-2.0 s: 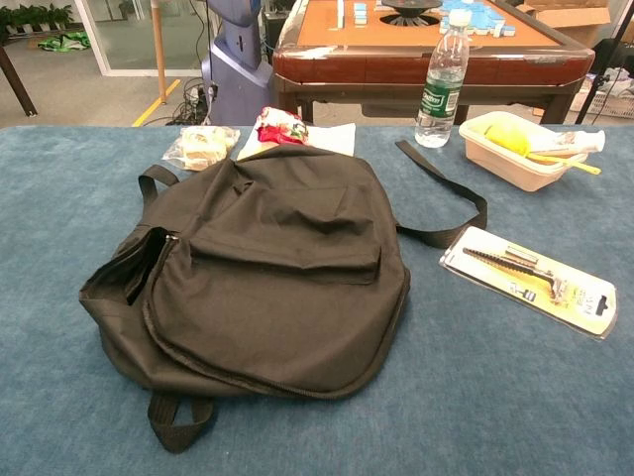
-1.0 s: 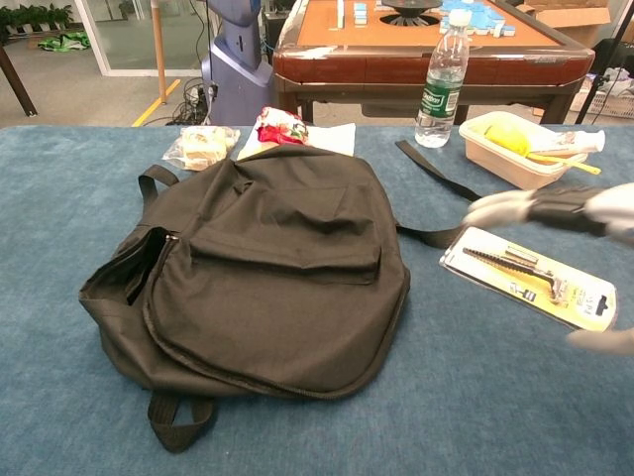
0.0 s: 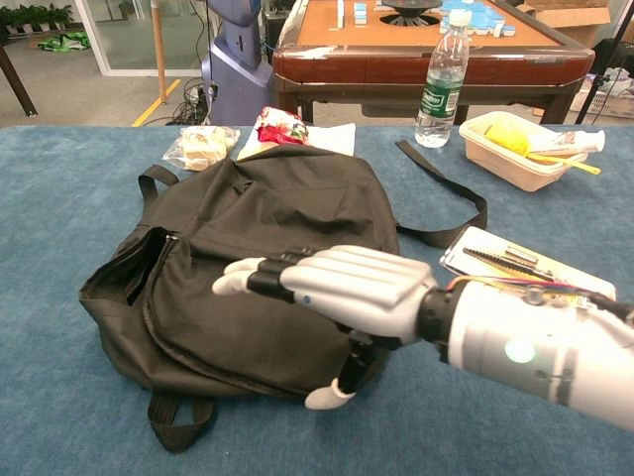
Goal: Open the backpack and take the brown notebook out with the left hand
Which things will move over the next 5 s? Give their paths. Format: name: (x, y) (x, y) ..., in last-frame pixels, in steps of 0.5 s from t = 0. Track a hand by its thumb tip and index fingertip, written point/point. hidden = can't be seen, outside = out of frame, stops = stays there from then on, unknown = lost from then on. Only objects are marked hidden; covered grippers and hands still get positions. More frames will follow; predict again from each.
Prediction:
black backpack: (258, 276) (258, 276) (261, 273) (263, 269) (263, 271) (263, 271) (263, 270) (264, 261) (266, 253) stops
left robot hand: outside outside outside outside outside outside outside (7, 190)/(45, 176) (135, 238)/(166, 216) (194, 261)/(231, 232) (205, 292)/(271, 240)
right robot hand: (308, 403)/(215, 289) (268, 407)/(186, 296) (282, 380)/(214, 270) (309, 361)/(239, 260) (338, 350)/(267, 254) (315, 315)/(272, 280) (315, 244)/(284, 215) (342, 171)/(326, 142) (348, 136)/(338, 110) (354, 125)/(346, 102) (362, 128)/(353, 105)

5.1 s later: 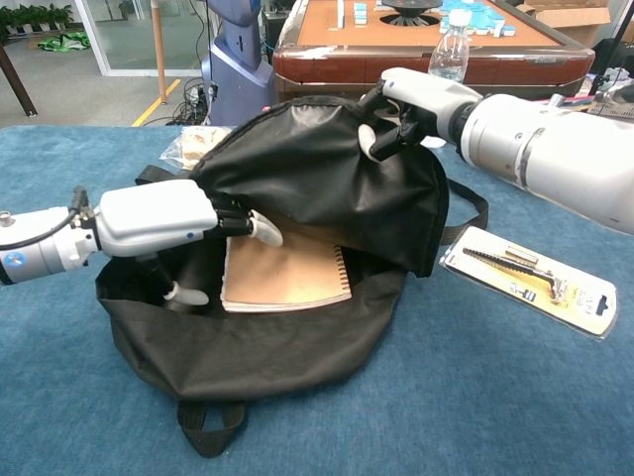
black backpack: (270, 251) (271, 251) (272, 252) (274, 253) (276, 253) (280, 250) (282, 250) (276, 256) (268, 271) (271, 272) (274, 275)
brown spiral notebook: (283, 254) (283, 254) (286, 253) (290, 249) (294, 245) (290, 242) (275, 229) (231, 187) (120, 115) (112, 86) (162, 106)
left robot hand: (206, 299)/(278, 242) (217, 309)/(289, 255) (225, 307)/(293, 251) (237, 300)/(292, 251) (246, 288)/(282, 262) (256, 269)/(275, 262) (247, 204)/(270, 201) (198, 113)/(224, 108) (97, 22)/(129, 42) outside outside
right robot hand: (364, 129)/(355, 106) (366, 130)/(357, 107) (369, 132)/(361, 109) (374, 133)/(367, 111) (377, 134)/(369, 112) (385, 128)/(376, 108) (392, 134)/(381, 116) (387, 160)/(371, 135) (377, 232)/(344, 163) (426, 230)/(364, 113) (492, 197)/(427, 69)

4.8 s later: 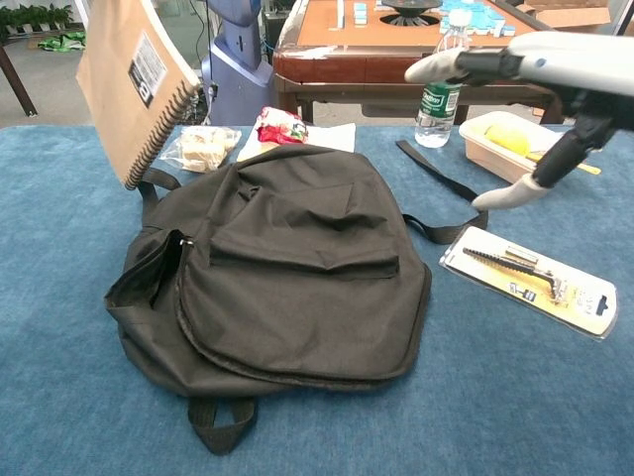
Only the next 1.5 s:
brown spiral notebook: (130, 84) (211, 138) (294, 205) (295, 210)
left robot hand: outside (204, 38)/(227, 42) (216, 121)/(242, 71) (115, 111)/(138, 56)
right robot hand: (474, 203)/(407, 76) (517, 188)/(457, 58) (532, 186)/(475, 55) (570, 182)/(510, 56)

